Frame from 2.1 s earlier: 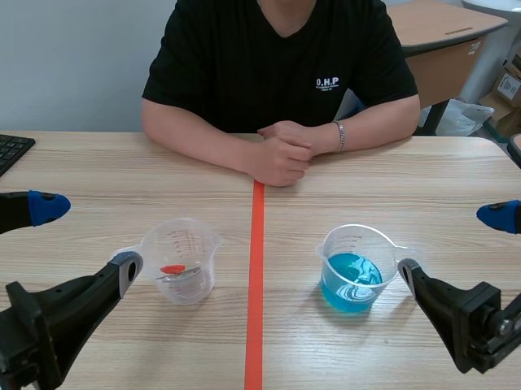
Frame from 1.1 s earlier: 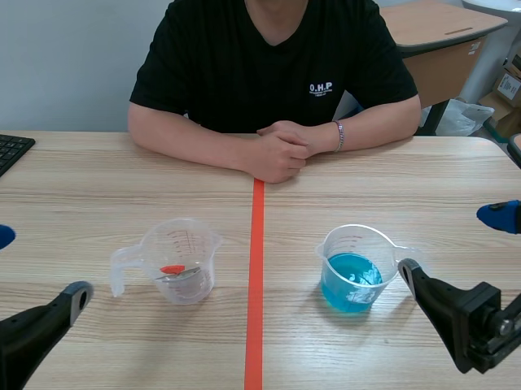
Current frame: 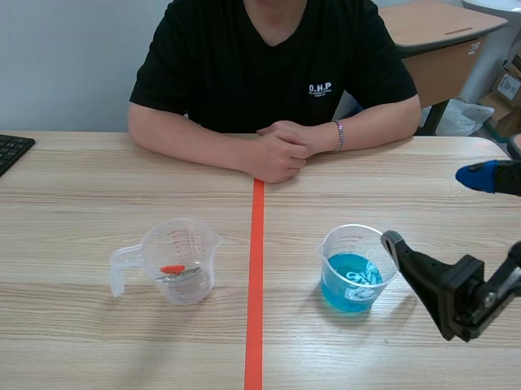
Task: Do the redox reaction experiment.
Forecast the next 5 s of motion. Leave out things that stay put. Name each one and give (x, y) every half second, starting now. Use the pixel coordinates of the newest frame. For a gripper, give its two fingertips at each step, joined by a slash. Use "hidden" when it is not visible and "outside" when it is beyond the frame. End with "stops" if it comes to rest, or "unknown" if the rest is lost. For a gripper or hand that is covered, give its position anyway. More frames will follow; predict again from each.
metal plate with red clip: (178, 274) (178, 274) (178, 274) (178, 274) (180, 271) (184, 258) (189, 236) (186, 193) (225, 149) (305, 132) (366, 154)
robot's right gripper: (388, 235)/(457, 177) (276, 249)/(323, 160) (189, 320)/(219, 206) (157, 316)/(184, 211) (158, 281)/(179, 203) (162, 242)/(166, 227) (173, 194)/(174, 192) (168, 132)/(170, 129) (194, 55)/(195, 52) (315, 28)/(316, 25) (413, 52)/(415, 49)

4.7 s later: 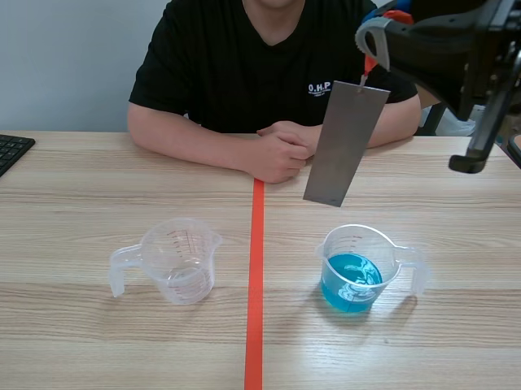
metal plate with red clip: (348, 132) (377, 169) (387, 180) (388, 182) stops
robot's left gripper: outside outside outside outside outside (55, 307)/(55, 307) (160, 227)/(160, 227) (270, 211)/(270, 211) (296, 230)/(296, 230) (313, 231)/(313, 231) (322, 225)/(322, 225)
robot's right gripper: (364, 31)/(366, 28) (414, 81)/(416, 78) (413, 98)/(414, 95) (413, 99)/(414, 97) stops

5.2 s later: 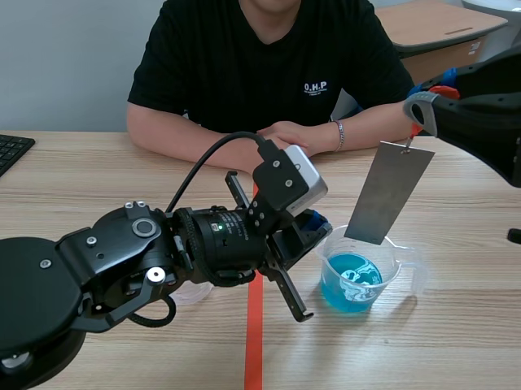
metal plate with red clip: (391, 184) (391, 184) (391, 184) (391, 184) (391, 184) (390, 186) (385, 194) (380, 208) (372, 231) (368, 237) (367, 236)
robot's left gripper: (324, 226)/(324, 226) (324, 226)/(324, 226) (319, 233)/(319, 233) (319, 233)/(319, 233) (314, 231)/(314, 231) (197, 244)/(197, 244) (14, 326)/(14, 326) outside outside stops
robot's right gripper: (414, 103)/(415, 100) (414, 103)/(415, 100) (414, 103)/(415, 100) (414, 103)/(415, 100) (414, 103)/(415, 100) (414, 103)/(415, 100) (414, 104)/(415, 101) (401, 134)/(402, 131) (383, 179)/(384, 177) (366, 183)/(367, 181) (366, 183)/(367, 181)

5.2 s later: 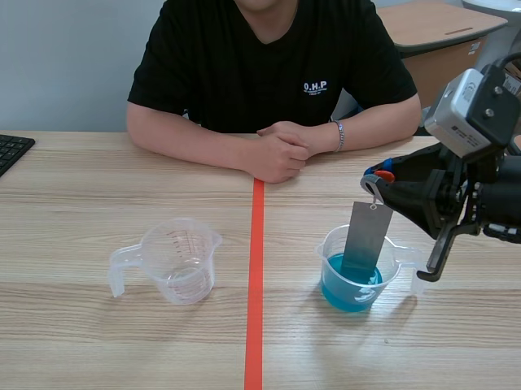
metal plate with red clip: (367, 236) (367, 236) (366, 237) (364, 233) (374, 203) (389, 183) (399, 174) stops
robot's left gripper: outside outside outside outside outside outside outside outside (101, 269)/(101, 269) (212, 261)/(212, 261) (253, 238)/(253, 238)
robot's right gripper: (366, 183)/(367, 181) (366, 183)/(367, 181) (366, 183)/(367, 181) (365, 182)/(367, 180) (387, 135)/(389, 132) (415, 95)/(417, 92) (433, 81)/(435, 78) stops

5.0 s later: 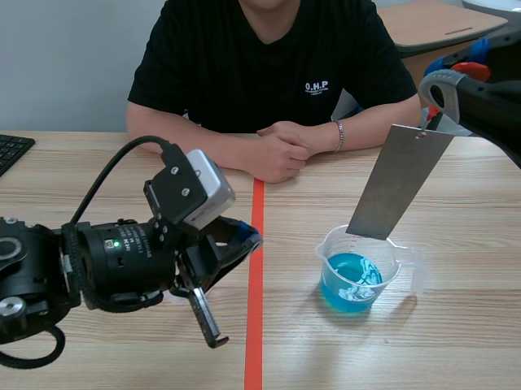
metal plate with red clip: (401, 172) (401, 172) (401, 172) (401, 172) (401, 172) (401, 172) (401, 172) (396, 185) (391, 197) (381, 218) (367, 245)
robot's left gripper: (253, 238)/(253, 238) (290, 228)/(290, 228) (307, 227)/(307, 227) (337, 236)/(337, 236) (335, 230)/(335, 230) (335, 230)/(335, 230) (335, 230)/(335, 230) (287, 243)/(287, 243) (139, 244)/(139, 244) outside outside
robot's right gripper: (433, 80)/(435, 77) (433, 80)/(435, 77) (433, 80)/(435, 77) (433, 80)/(435, 77) (433, 80)/(435, 77) (433, 80)/(435, 77) (433, 80)/(435, 77) (433, 81)/(435, 77) (421, 114)/(423, 111) (401, 149)/(402, 147) (377, 193)/(378, 191)

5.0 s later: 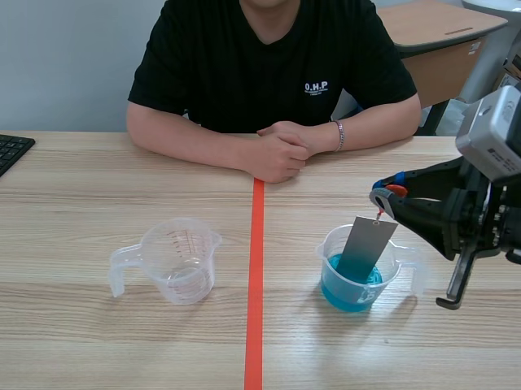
metal plate with red clip: (367, 245) (365, 243) (365, 243) (365, 243) (365, 243) (374, 220) (391, 182) (397, 168) (401, 162) stops
robot's left gripper: outside outside outside outside outside outside outside outside outside (35, 324)/(35, 324) (148, 263)/(148, 263)
robot's right gripper: (377, 193)/(378, 191) (373, 194)/(374, 192) (373, 194)/(374, 192) (373, 194)/(374, 192) (373, 194)/(374, 192) (378, 173)/(379, 170) (424, 108)/(426, 106) (441, 61)/(443, 58) stops

